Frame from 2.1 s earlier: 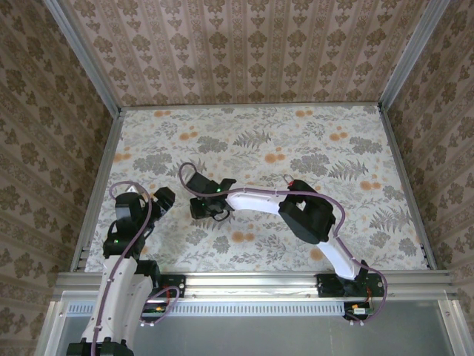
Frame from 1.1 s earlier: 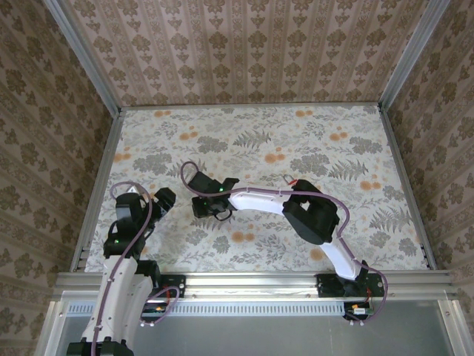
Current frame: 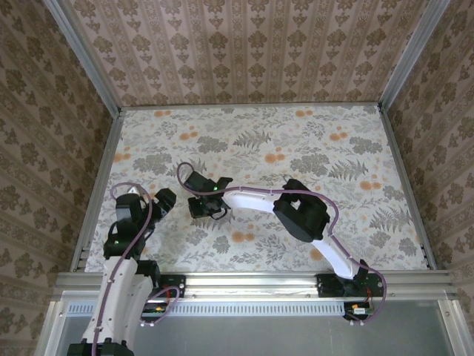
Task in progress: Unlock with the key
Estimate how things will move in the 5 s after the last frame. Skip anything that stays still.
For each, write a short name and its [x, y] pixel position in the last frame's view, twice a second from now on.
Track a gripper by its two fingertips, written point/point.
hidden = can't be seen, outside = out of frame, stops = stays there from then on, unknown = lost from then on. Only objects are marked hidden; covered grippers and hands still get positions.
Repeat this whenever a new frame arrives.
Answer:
robot's left gripper: [157, 208]/[171, 194] [157, 209]/[170, 195] [162, 205]/[174, 193] [186, 195]/[197, 190] [226, 201]/[239, 216] [245, 188]/[257, 203] [252, 183]/[263, 196] [256, 183]/[261, 189] [258, 187]/[259, 188] [259, 183]/[260, 184] [258, 197]/[259, 198]
robot's right gripper: [195, 212]/[198, 211] [198, 211]/[199, 211] [201, 203]/[201, 203] [218, 188]/[218, 188] [249, 176]/[250, 176] [260, 180]/[260, 180] [259, 182]/[260, 182] [262, 182]/[262, 182] [263, 184]/[264, 184] [272, 179]/[280, 179] [262, 188]/[267, 183]

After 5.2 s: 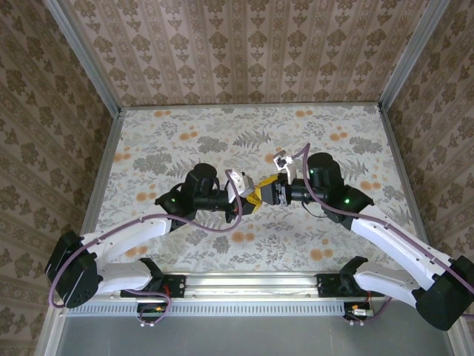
robot's left gripper: [260, 203]/[260, 204] [259, 203]/[259, 204] [259, 204]/[259, 205] [258, 197]/[259, 205] [260, 200]/[260, 201] [261, 200]/[261, 200] [261, 201]/[261, 202] [262, 199]/[262, 205] [261, 161]/[272, 173] [295, 164]/[305, 170] [302, 173]/[312, 177]
robot's right gripper: [256, 189]/[260, 185] [253, 195]/[255, 192] [253, 197]/[253, 196] [256, 194]/[256, 194] [260, 188]/[260, 188] [258, 190]/[266, 184] [256, 195]/[258, 193] [260, 193]/[261, 192] [297, 180]/[299, 180] [318, 187]/[320, 187] [318, 188]/[319, 188]

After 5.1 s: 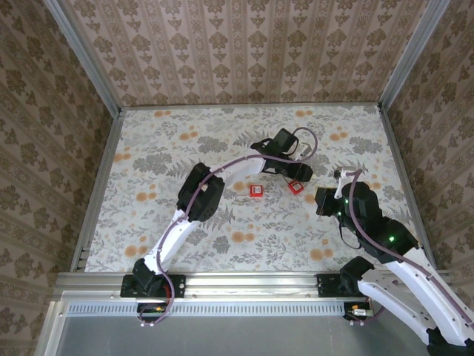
robot's left gripper: [300, 174]/[310, 178] [291, 179]/[301, 183] [287, 183]/[298, 187] [293, 181]/[302, 192] [288, 182]/[297, 194] [288, 179]/[297, 192] [284, 174]/[294, 185] [286, 174]/[297, 185] [282, 182]/[292, 191] [282, 184]/[292, 193] [285, 180]/[296, 192]
robot's right gripper: [319, 189]/[320, 189] [320, 191]/[321, 191] [322, 192]/[323, 192] [327, 190]/[328, 190] [327, 190]/[328, 190] [327, 190]/[328, 190] [327, 190]/[328, 190] [328, 191]/[329, 191] [328, 192]/[329, 192] stops

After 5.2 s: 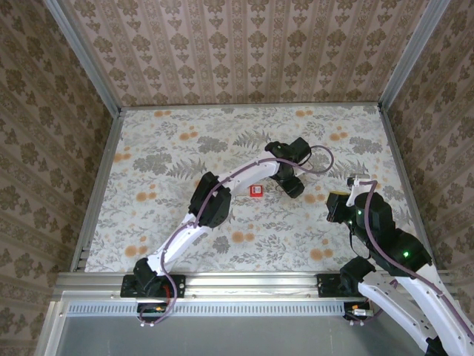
red padlock with silver shackle: [287, 188] [287, 188] [287, 188] [282, 202] [281, 204] stops
robot's left gripper: [284, 182]/[294, 193] [286, 184]/[293, 192] [286, 185]/[292, 192] [278, 198]/[286, 209] [278, 199]/[284, 209] [278, 201]/[282, 208] [273, 192]/[279, 199] [274, 204]/[279, 213] [273, 196]/[279, 204] stops
robot's right gripper: [331, 193]/[332, 193] [331, 193]/[332, 193] [332, 192]/[333, 193] [333, 193]/[334, 193] [334, 193]/[335, 193] [334, 193]/[335, 194] [329, 192]/[330, 192] [310, 186]/[311, 186] [296, 191]/[297, 191] stops

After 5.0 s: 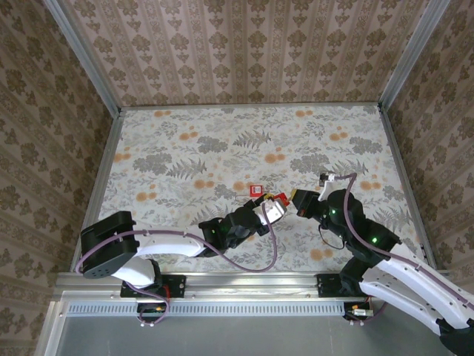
red padlock with silver shackle: [278, 201] [278, 202] [279, 202] [278, 202] [275, 201] [272, 201] [269, 201] [267, 201] [265, 198] stops
robot's left gripper: [274, 198]/[280, 207] [273, 199]/[280, 207] [275, 200]/[281, 209] [275, 201]/[281, 210] [271, 199]/[277, 207] [267, 201]/[273, 209] [266, 199]/[272, 207] [261, 197]/[267, 205] stops
robot's right gripper: [293, 191]/[294, 192] [292, 191]/[293, 192] [292, 192]/[293, 192] [289, 193]/[290, 193] [286, 190]/[287, 190] [281, 192]/[282, 192] [279, 190]/[279, 190] [274, 188]/[275, 189] [277, 188]/[277, 188] [273, 189]/[274, 190] [274, 191]/[275, 192]

